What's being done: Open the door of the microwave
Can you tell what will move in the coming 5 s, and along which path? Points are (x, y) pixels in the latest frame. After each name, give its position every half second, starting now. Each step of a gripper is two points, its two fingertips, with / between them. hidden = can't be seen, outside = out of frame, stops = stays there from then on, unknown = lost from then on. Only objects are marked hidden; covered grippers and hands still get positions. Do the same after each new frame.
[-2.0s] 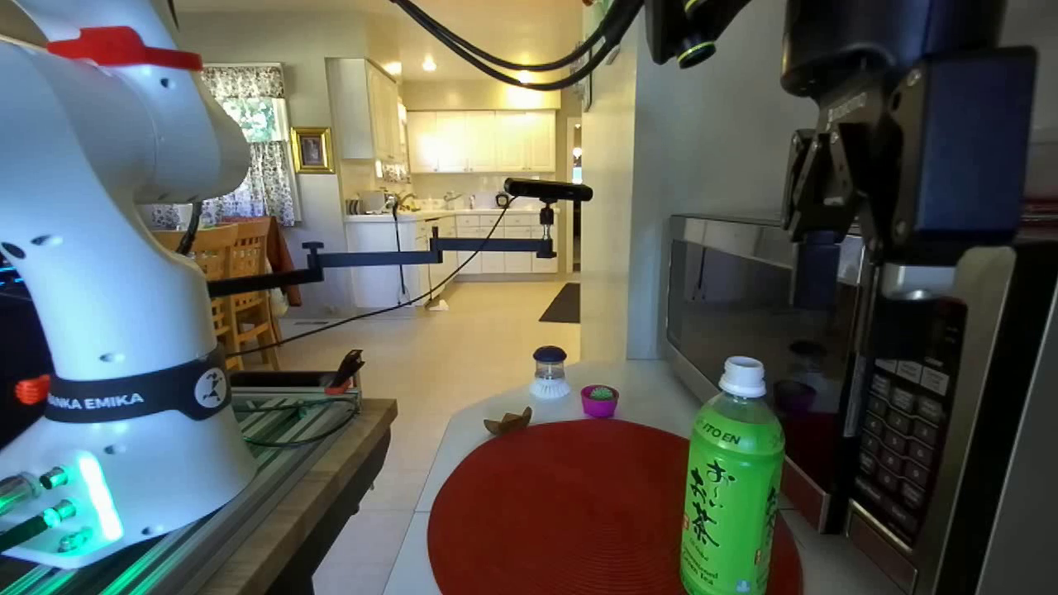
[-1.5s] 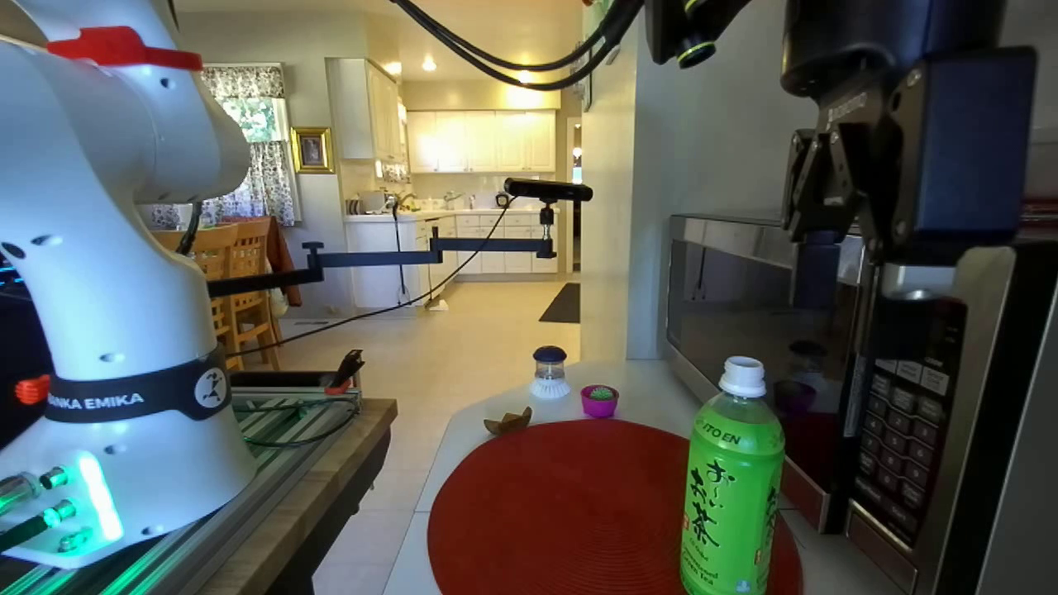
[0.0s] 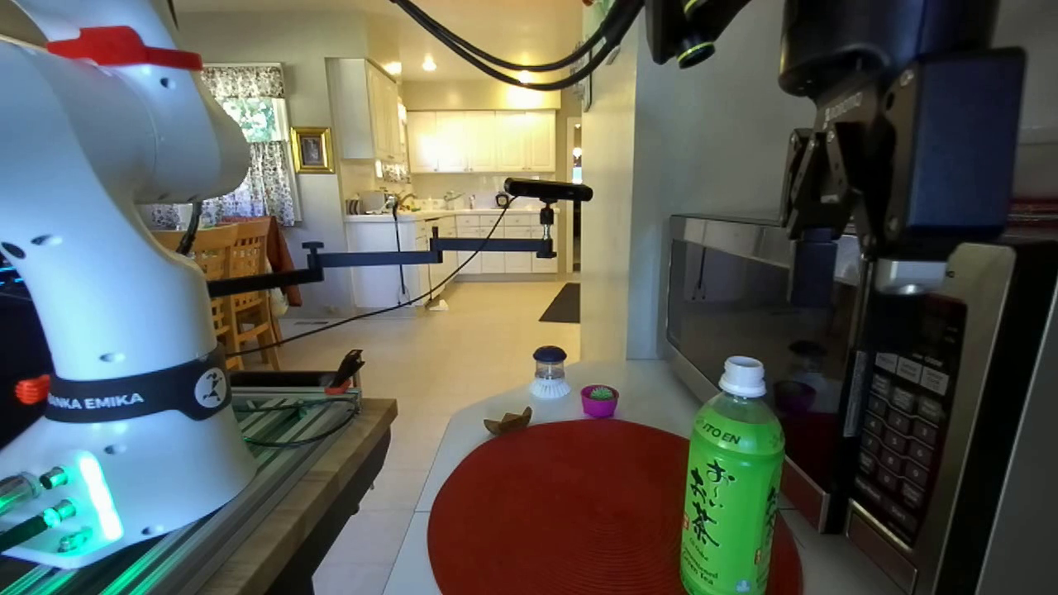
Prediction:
microwave door: (760, 336) (760, 336) (760, 336) (760, 336) (760, 336) (760, 336) (760, 336) (760, 336) (760, 336) (754, 337) (738, 338)
gripper: (883, 349)/(809, 309) (774, 190)/(771, 199) (737, 184)/(774, 183) (751, 196)/(808, 189) (740, 211)/(802, 206) (750, 213)/(820, 205) (763, 227)/(847, 219) (778, 226)/(872, 217) (774, 239)/(869, 232) (756, 232)/(854, 232) (716, 219)/(813, 232)

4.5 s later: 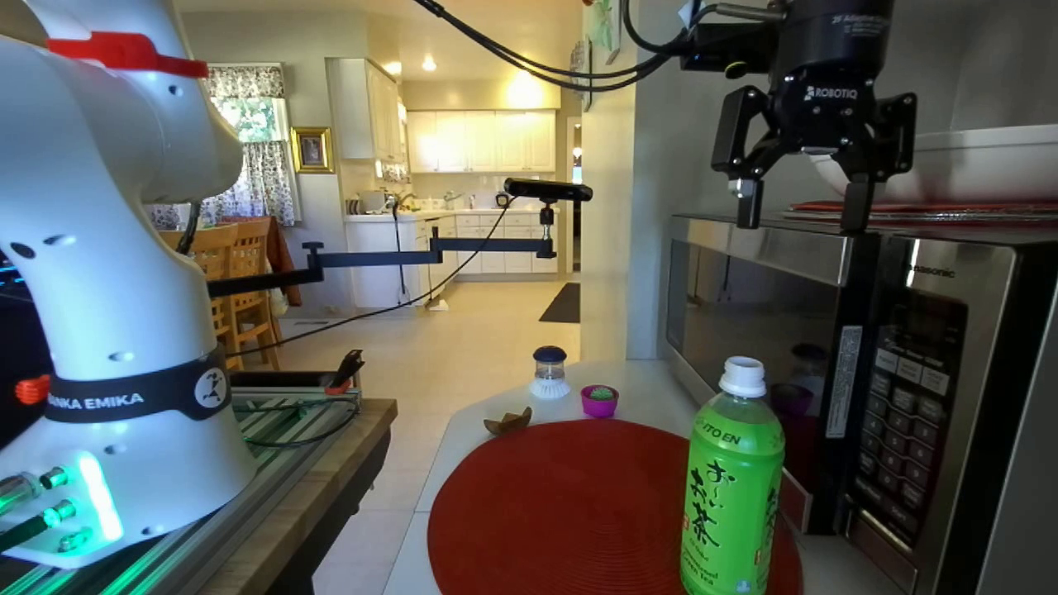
microwave door: (754, 337) (737, 338) (722, 339) (717, 339) (717, 339) (705, 340) (683, 340) (661, 340) (638, 338) (616, 336) (600, 334)
gripper: (754, 231)/(852, 232) (712, 218)/(809, 232) (647, 199)/(730, 225) (674, 179)/(761, 194) (711, 222)/(805, 235) (680, 221)/(767, 244) (640, 212)/(719, 243) (617, 204)/(690, 239) (584, 191)/(652, 231) (552, 199)/(616, 239) (526, 192)/(588, 230)

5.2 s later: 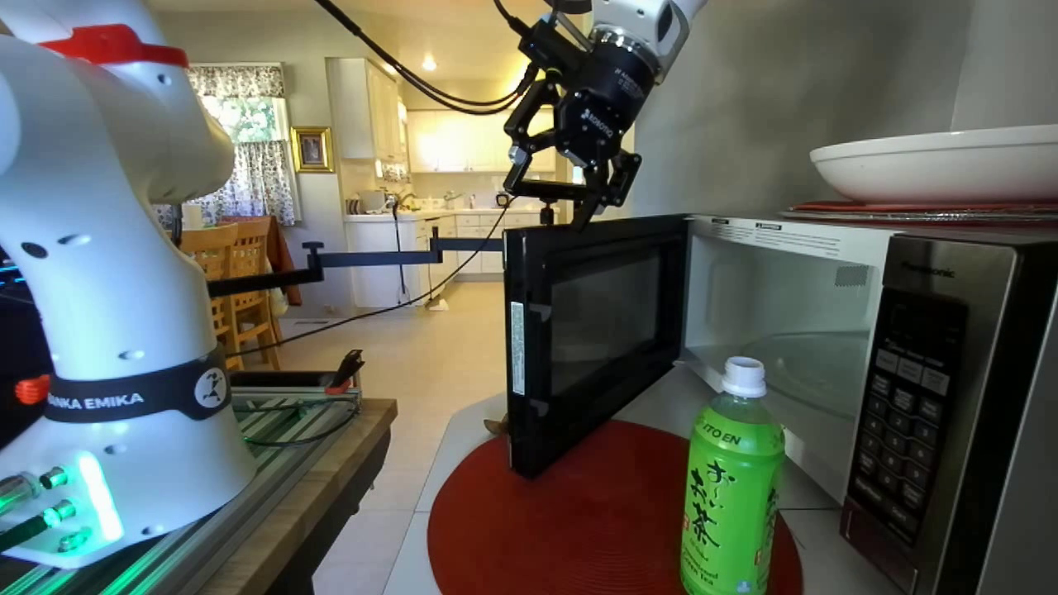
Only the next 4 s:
microwave door: (593, 332) (583, 328) (575, 324) stops
gripper: (513, 192)/(574, 231) (488, 193)/(548, 231) (473, 192)/(531, 228) (465, 192)/(522, 226) (485, 197)/(544, 227) (533, 204)/(592, 223) (594, 192)/(641, 199) (618, 181)/(655, 186) (618, 181)/(655, 186)

